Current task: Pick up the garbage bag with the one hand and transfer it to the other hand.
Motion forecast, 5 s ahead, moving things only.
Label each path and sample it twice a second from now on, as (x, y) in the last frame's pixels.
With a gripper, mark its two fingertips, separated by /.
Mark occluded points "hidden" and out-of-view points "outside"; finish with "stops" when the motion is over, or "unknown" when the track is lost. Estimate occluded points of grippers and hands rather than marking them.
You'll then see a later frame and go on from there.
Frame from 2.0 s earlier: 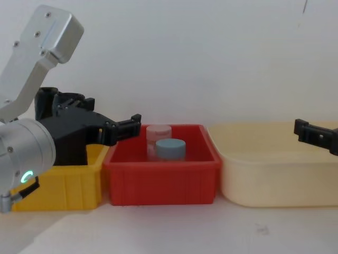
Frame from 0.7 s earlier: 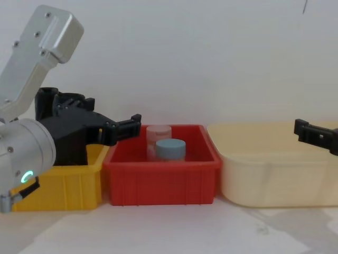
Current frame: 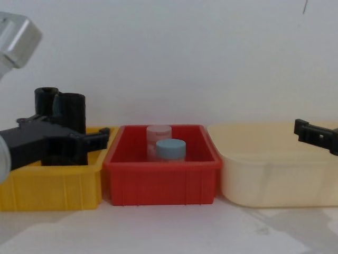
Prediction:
black garbage bag roll: (71, 141) (71, 141) (71, 141) (69, 141) (66, 140) (72, 129) (94, 75) (128, 40) (160, 42) (172, 45) (176, 46)
left gripper: (106, 139)/(56, 120) (90, 123)/(38, 111) (80, 118)/(33, 107) (81, 119)/(41, 109) (83, 120)/(52, 111) (87, 106)/(58, 99) (106, 50)/(81, 47) (139, 8)/(116, 9) (171, 10)/(151, 10) (184, 12)/(165, 12) (188, 13)/(168, 13)
right gripper: (297, 128)/(337, 123) (297, 128)/(337, 123) (297, 128)/(337, 123) (297, 128)/(337, 123) (297, 128)/(337, 123) (297, 128)/(337, 123) (297, 128)/(337, 123) (297, 128)/(337, 123) (294, 124)/(336, 119) (268, 106)/(316, 101) (211, 77)/(255, 72)

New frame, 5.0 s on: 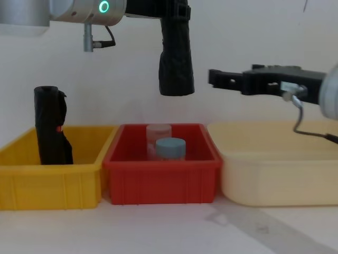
black garbage bag roll: (176, 46) (177, 46) (177, 46) (177, 46) (177, 46) (177, 46) (177, 46) (174, 46) (177, 43) (215, 44) (256, 105)
left gripper: (188, 13)/(168, 13) (189, 13)/(170, 13) (190, 13)/(170, 13) (190, 13)/(170, 13) (190, 13)/(170, 13) (190, 13)/(170, 13) (190, 13)/(170, 13) (190, 13)/(170, 13) (196, 12)/(163, 13) (190, 5)/(148, 8) (158, 9)/(116, 12)
right gripper: (211, 77)/(255, 72) (177, 64)/(220, 57) (155, 61)/(197, 53) (149, 70)/(191, 61) (155, 76)/(196, 68) (155, 70)/(195, 62) (155, 66)/(192, 61) (161, 66)/(180, 61) (166, 64)/(184, 60) (202, 63)/(219, 60) (245, 77)/(271, 75)

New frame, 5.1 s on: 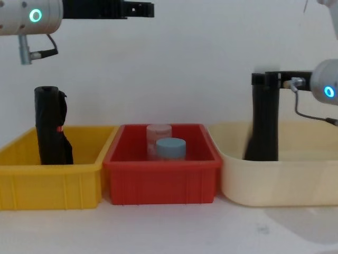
black garbage bag roll: (264, 117) (274, 152) (280, 173) stops
left gripper: (152, 10)/(109, 13) (140, 12)/(97, 16) (133, 14)/(89, 17) stops
right gripper: (254, 79)/(281, 78) (247, 74)/(283, 73) (229, 73)/(271, 71) (190, 83)/(230, 79) (146, 102)/(185, 95) (123, 111)/(161, 103) (122, 114)/(159, 106) (132, 126)/(168, 117) (145, 135)/(179, 125) (153, 145)/(184, 135) (155, 150)/(182, 141)

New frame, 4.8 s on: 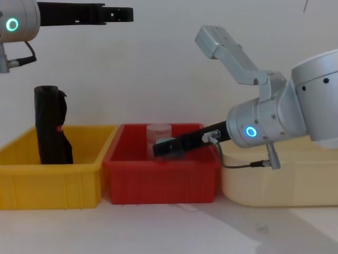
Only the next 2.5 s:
toothpick jar with blue lid: (171, 162) (171, 162) (187, 121) (204, 81) (242, 150) (242, 155)
right gripper: (155, 150)/(185, 140) (154, 150)/(176, 142) (173, 103)/(194, 99) (193, 57)/(212, 56) (228, 45)/(265, 45) (196, 55)/(239, 51)

